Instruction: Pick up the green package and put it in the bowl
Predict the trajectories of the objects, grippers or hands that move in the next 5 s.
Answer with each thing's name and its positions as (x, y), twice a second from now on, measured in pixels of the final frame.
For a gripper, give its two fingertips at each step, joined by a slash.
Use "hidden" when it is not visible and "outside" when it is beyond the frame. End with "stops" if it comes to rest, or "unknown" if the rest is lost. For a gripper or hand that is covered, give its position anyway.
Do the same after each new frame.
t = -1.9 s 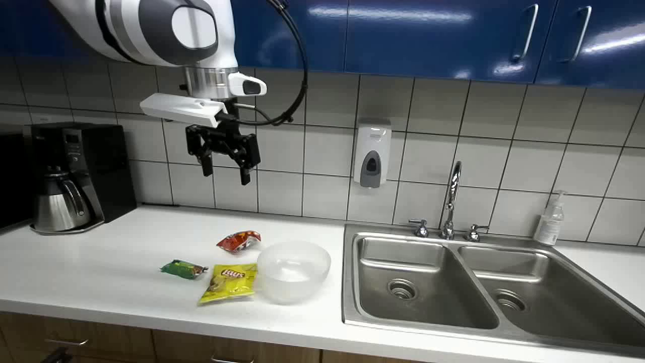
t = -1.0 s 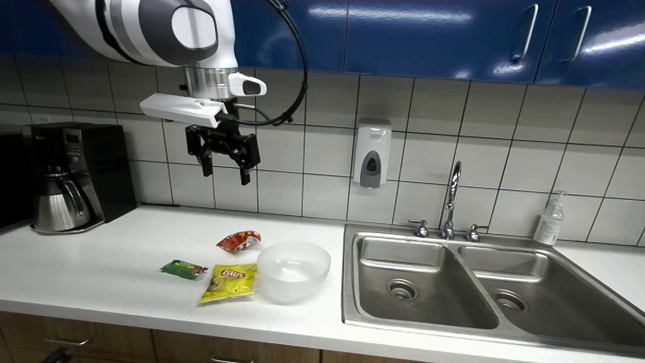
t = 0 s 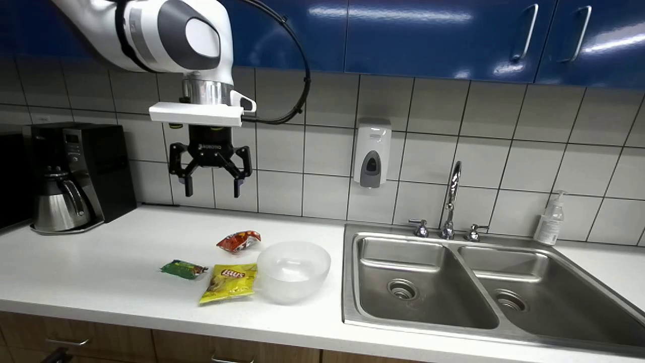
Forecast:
gripper: (236, 196)/(192, 196) (238, 197)/(196, 205) (237, 202)/(204, 214) (221, 214)/(193, 227) (207, 223)/(182, 236) (204, 231)/(184, 243) (198, 238)/(178, 249) (196, 248)/(175, 259) (198, 256)/(176, 267) (198, 262)/(177, 272) (198, 267)/(176, 277)

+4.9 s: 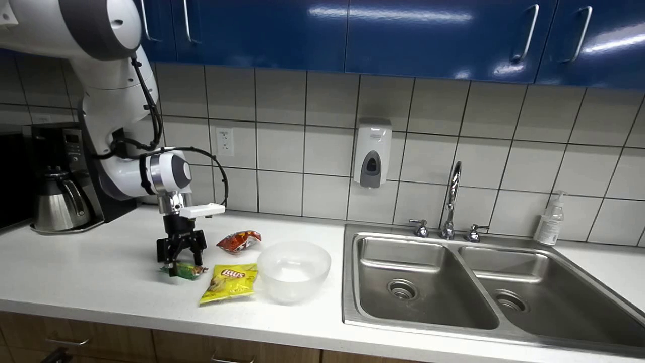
green snack package: (184, 269) (184, 270) (183, 271) (187, 257) (190, 237) (202, 229) (228, 226) (254, 227) (268, 235) (273, 245) (283, 257)
gripper: (198, 266)/(176, 276) (196, 270)/(182, 277) (195, 272)/(186, 276) (198, 260)/(189, 264) (202, 237)/(192, 242) (209, 230)/(198, 235) (237, 228)/(224, 233) (263, 229)/(250, 234) (281, 237)/(266, 241) (281, 251)/(266, 253) (292, 263)/(277, 265)

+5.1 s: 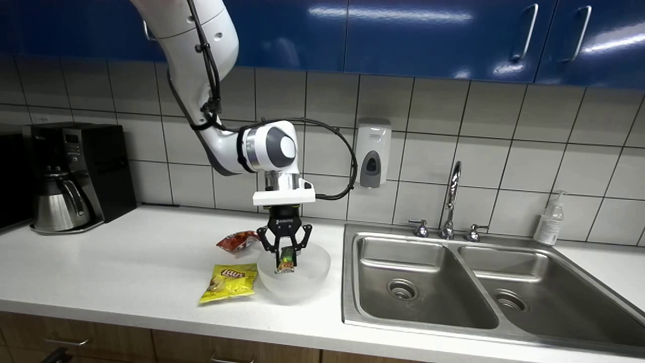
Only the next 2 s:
green snack package: (286, 260) (288, 282) stops
gripper: (295, 266)/(280, 267) (304, 266)/(279, 268) (306, 250)/(273, 253) (278, 239)/(244, 242) (225, 243)/(187, 244)

